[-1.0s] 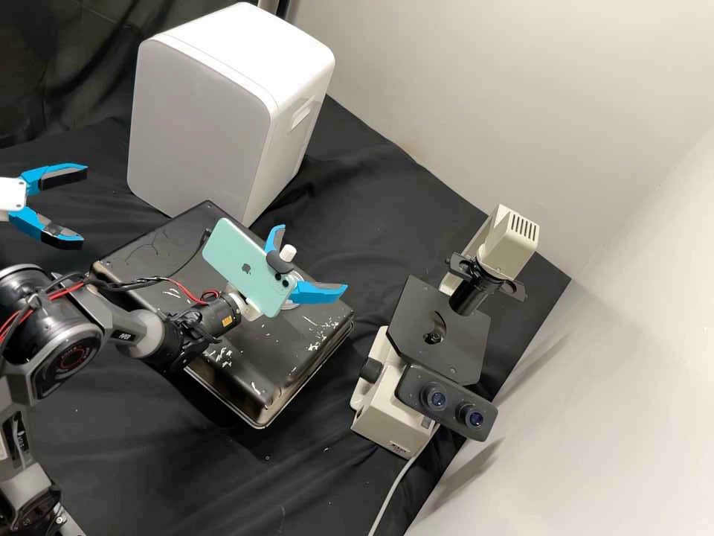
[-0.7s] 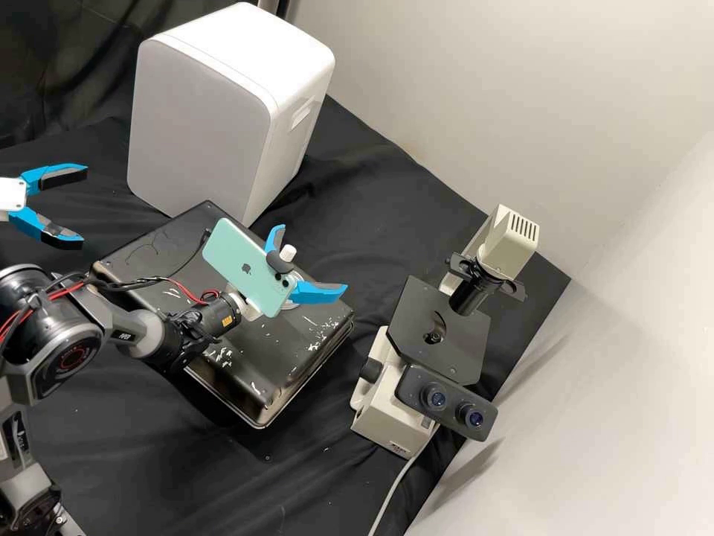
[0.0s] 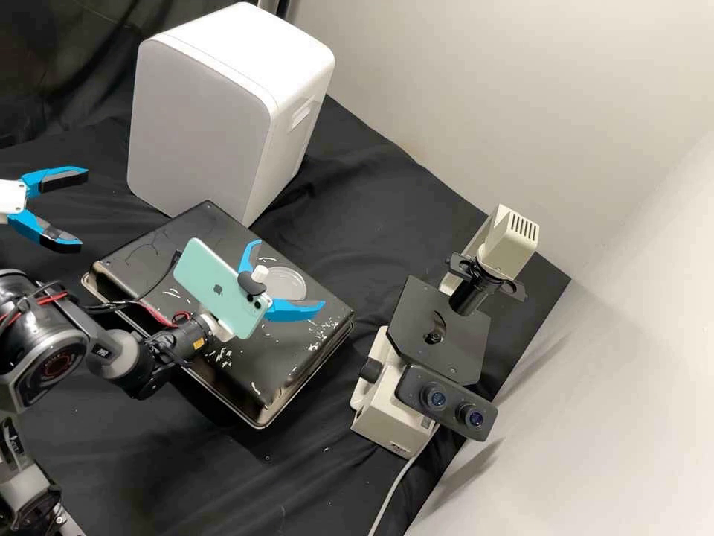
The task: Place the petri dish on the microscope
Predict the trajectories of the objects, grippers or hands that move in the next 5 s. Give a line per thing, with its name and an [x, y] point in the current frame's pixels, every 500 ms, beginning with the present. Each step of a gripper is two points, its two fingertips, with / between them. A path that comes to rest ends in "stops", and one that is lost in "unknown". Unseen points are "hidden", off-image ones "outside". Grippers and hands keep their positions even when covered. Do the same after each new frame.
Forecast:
clear petri dish: [281, 287] [281, 287] [281, 287] [281, 286] [282, 286] [284, 286] [291, 288] [294, 290] [297, 294] [307, 301] [321, 303]
right gripper: [261, 241]/[325, 303] [243, 258]/[308, 318] [248, 256]/[311, 313] [259, 256]/[319, 311] [269, 257]/[324, 310] [271, 258]/[323, 307] [275, 261]/[321, 302] [279, 263]/[321, 301] [283, 267]/[324, 306] [297, 271]/[335, 316] [312, 271]/[349, 320]

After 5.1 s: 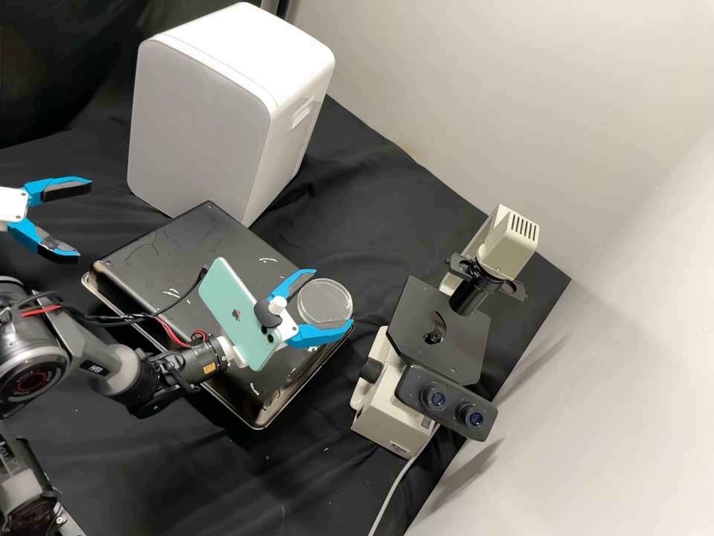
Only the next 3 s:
clear petri dish: [325, 304] [354, 308] [374, 312] [389, 314] [405, 312] [421, 314] [430, 319]
right gripper: [316, 270]/[353, 320] [347, 276]/[381, 328] [369, 281]/[401, 331] [384, 284]/[415, 332] [400, 282]/[430, 329] [413, 285]/[446, 329] [423, 290]/[455, 336]

